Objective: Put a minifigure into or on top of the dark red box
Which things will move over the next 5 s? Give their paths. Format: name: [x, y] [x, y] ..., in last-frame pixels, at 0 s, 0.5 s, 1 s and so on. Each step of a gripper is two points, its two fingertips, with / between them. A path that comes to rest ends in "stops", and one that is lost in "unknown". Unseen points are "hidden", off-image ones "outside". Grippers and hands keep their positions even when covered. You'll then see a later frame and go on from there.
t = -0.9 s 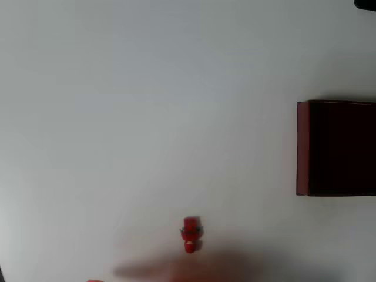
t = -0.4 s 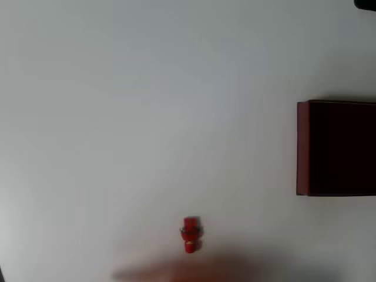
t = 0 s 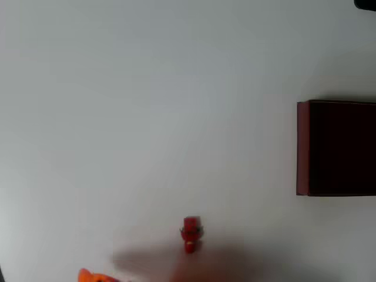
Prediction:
orange robot gripper: outside [130, 237]/[122, 263] [182, 232]/[160, 250] [196, 240]/[170, 243] [206, 239]/[178, 238] [206, 235]/[181, 236] [201, 235]/[182, 236] [198, 234]/[182, 236] [236, 220]/[220, 223] [322, 175]/[305, 179] [350, 137]/[331, 141]

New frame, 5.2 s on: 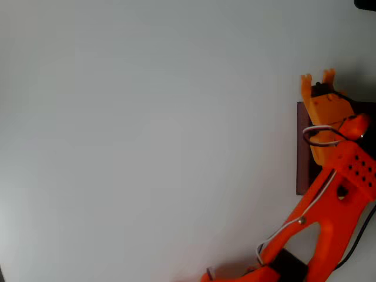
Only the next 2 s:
orange robot gripper: [350, 128]/[329, 132] [345, 115]/[318, 137] outside outside outside

